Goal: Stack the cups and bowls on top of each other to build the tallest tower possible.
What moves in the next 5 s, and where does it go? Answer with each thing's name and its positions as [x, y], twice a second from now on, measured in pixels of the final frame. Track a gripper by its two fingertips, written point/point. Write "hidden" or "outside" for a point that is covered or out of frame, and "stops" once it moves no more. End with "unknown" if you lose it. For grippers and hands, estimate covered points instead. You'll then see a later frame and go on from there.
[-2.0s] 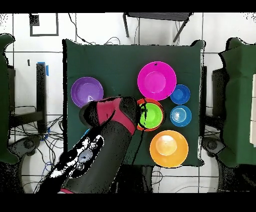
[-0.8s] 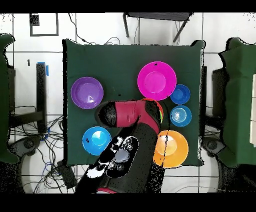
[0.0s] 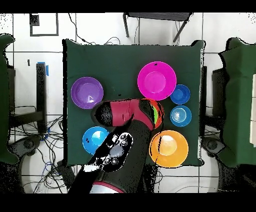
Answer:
green bowl: [145, 114] [143, 113] [142, 113] [143, 114] [143, 115] [143, 118] [143, 121] [145, 124] hidden hidden [145, 134]
gripper: [143, 108]/[143, 108] [140, 106]/[140, 106] [138, 107]/[138, 107] [139, 107]/[139, 107] [139, 108]/[139, 108] [138, 111]/[138, 111] [139, 114]/[139, 114] [140, 117]/[140, 117] [141, 122]/[141, 122] [142, 130]/[142, 130] [142, 130]/[142, 130]

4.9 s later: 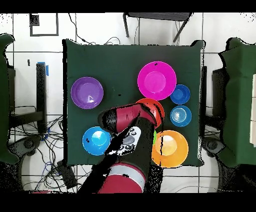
green bowl: [144, 135] [148, 130] [148, 127] [149, 126] [146, 126] hidden hidden hidden hidden hidden hidden
gripper: [142, 130]/[142, 130] [143, 125]/[143, 125] [143, 122]/[143, 122] [144, 121]/[144, 121] [143, 121]/[143, 121] [141, 121]/[141, 121] [140, 122]/[140, 122] [139, 124]/[139, 124] [138, 120]/[138, 120] [137, 112]/[137, 112] [136, 108]/[136, 108]

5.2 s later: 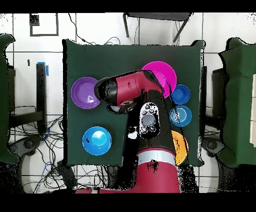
gripper: [136, 107]/[136, 107] [135, 108]/[135, 108] [135, 106]/[135, 106] [138, 104]/[138, 104] [142, 101]/[142, 101] [140, 98]/[140, 98] [140, 102]/[140, 102] [140, 103]/[140, 103] [139, 105]/[139, 105] [137, 105]/[140, 106] [134, 104]/[141, 107]

